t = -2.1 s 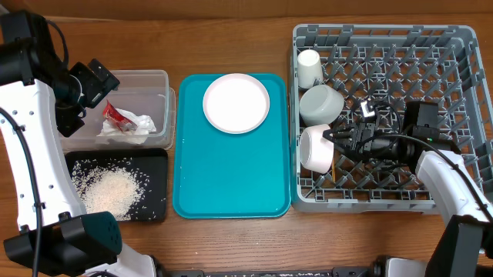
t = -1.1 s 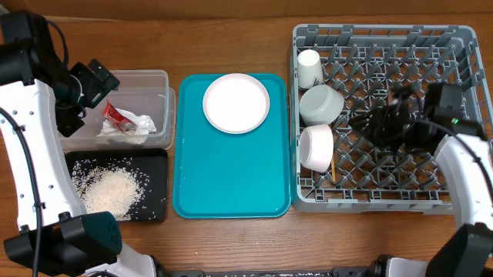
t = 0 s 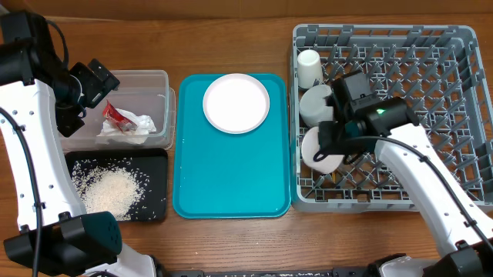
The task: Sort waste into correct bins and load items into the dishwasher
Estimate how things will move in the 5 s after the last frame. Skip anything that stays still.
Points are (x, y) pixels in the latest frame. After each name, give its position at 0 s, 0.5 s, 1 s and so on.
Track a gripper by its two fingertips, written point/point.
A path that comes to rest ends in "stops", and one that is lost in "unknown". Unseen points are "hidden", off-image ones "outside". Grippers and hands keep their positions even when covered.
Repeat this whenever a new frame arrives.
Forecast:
pink plate: (236, 103) (236, 103) (236, 103) (236, 103) (236, 103) (236, 104) (236, 107) (238, 107) (267, 79) (373, 56) (402, 59)
robot's right gripper: (330, 144)/(331, 144) (328, 129)/(330, 129) (275, 112)/(288, 111) (258, 105)/(273, 102) (254, 82)/(266, 79) (260, 90)/(270, 87) (267, 102)/(272, 100) (268, 103)/(268, 103) (301, 66)/(301, 66) (427, 46)/(427, 46) (443, 53)/(443, 53)

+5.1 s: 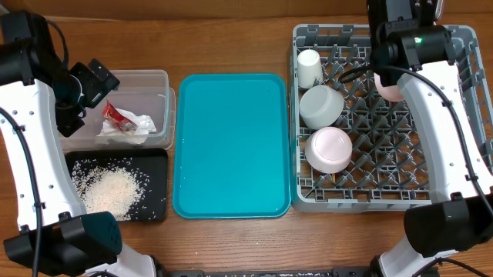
pink plate: (404, 60) (390, 81) (382, 81) (377, 78) (380, 73) stops
robot's right gripper: (442, 55)/(442, 55) (426, 73)/(426, 73) (404, 72)/(404, 72) (380, 69)/(391, 68) (368, 52)/(394, 51) (316, 67)/(329, 67) (287, 86)/(296, 85) (283, 92)/(293, 89) (285, 85)/(295, 83) (291, 84)/(298, 83) (296, 94)/(299, 93)

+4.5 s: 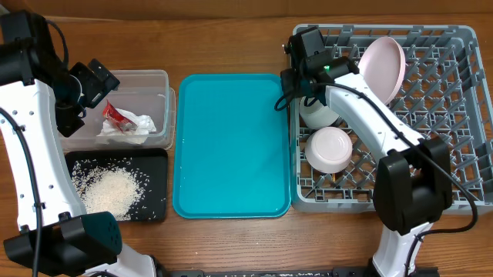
robot's right gripper: (291, 84)/(298, 83) (296, 94)/(299, 93) (291, 88)/(302, 86) (278, 77)/(314, 69) (279, 77)/(314, 69) (279, 77)/(314, 69) (279, 77)/(315, 69) (313, 39)/(358, 34) (406, 86)/(472, 82) (446, 184)/outside (392, 146)/(444, 145)

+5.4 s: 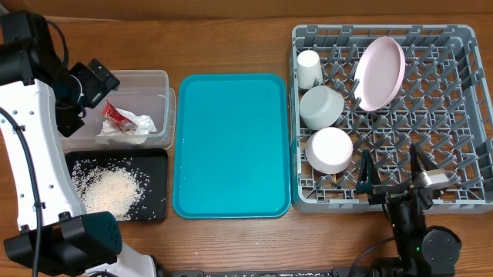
robot's left gripper: (86, 121)/(116, 88) (86, 121)/(116, 88) (86, 121)/(116, 88) (86, 121)/(116, 88) (86, 121)/(116, 88) (86, 118)/(119, 84) (102, 147)/(144, 119) (129, 197)/(165, 174) (142, 161)/(168, 146) (143, 168)/(172, 157) (134, 163)/(175, 162)
robot's right gripper: (366, 150)/(411, 144) (357, 154)/(398, 148) (353, 158)/(393, 153) stops

